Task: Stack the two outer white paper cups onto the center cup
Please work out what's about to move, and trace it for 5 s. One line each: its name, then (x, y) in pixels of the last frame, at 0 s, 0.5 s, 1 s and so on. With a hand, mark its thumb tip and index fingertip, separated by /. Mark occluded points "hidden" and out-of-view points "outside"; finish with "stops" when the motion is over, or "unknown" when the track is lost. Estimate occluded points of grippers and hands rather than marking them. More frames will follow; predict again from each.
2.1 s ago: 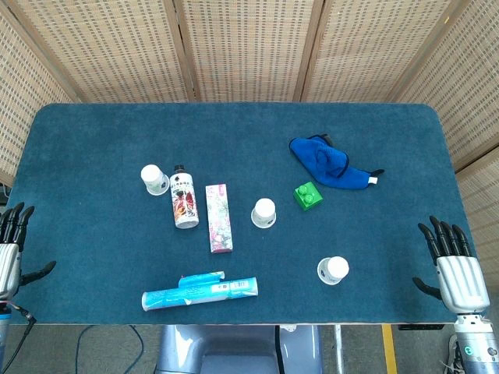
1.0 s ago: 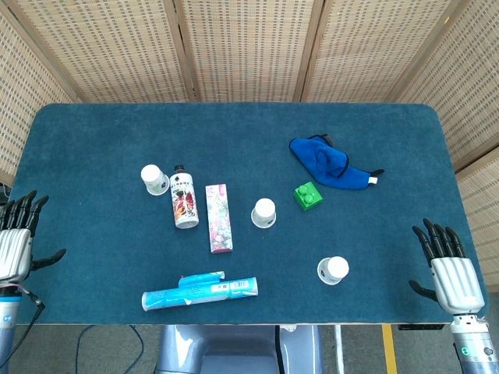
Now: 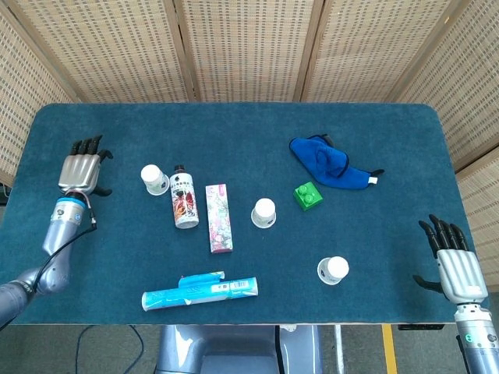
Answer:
white paper cup: (155, 180) (155, 180) (156, 179) (157, 173) (174, 168) (214, 173) (252, 189) (263, 200) (266, 205) (264, 211) (264, 211)
left robot hand: (111, 191)/(111, 157) (133, 189)/(136, 155) (145, 186)/(148, 158) (150, 180)/(152, 156) (166, 175)/(170, 151) (204, 179)/(212, 154) (242, 194)/(253, 170) (253, 204)/(265, 181) (257, 209)/(270, 186) (245, 203)/(264, 166) (163, 195)/(169, 151)
right robot hand: (414, 276)/(419, 222) (415, 275)/(421, 221) (416, 273)/(422, 221) (416, 273)/(422, 221) (417, 272)/(423, 221) (421, 271)/(429, 219) (426, 269)/(437, 217) (429, 268)/(441, 216) (432, 267)/(446, 215) (432, 267)/(445, 215) (427, 268)/(439, 217)

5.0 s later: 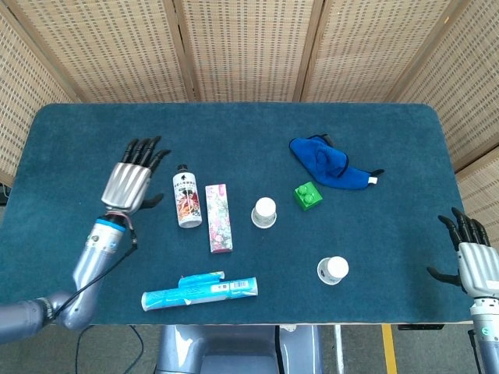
white paper cup: (333, 270) (333, 270) (333, 270) (333, 270) (333, 272) (332, 273) (331, 273) (319, 249) (293, 221) (271, 216) (263, 209)
left robot hand: (163, 195)/(169, 151) (83, 239)/(77, 196) (63, 247)/(53, 203) (63, 247)/(54, 203) (63, 246)/(54, 203) (63, 245)/(54, 202) (62, 245)/(52, 202) (61, 243)/(51, 201) (60, 242)/(51, 200) (58, 241)/(47, 199) (57, 240)/(47, 199)
right robot hand: (427, 268)/(439, 217) (414, 272)/(417, 227) (371, 288)/(363, 244) (348, 284)/(337, 247) (342, 283)/(333, 252) (341, 284)/(335, 258) (338, 284)/(331, 259) (327, 263)/(321, 237) (301, 235)/(295, 208) (278, 228)/(271, 203) (270, 221)/(263, 197)

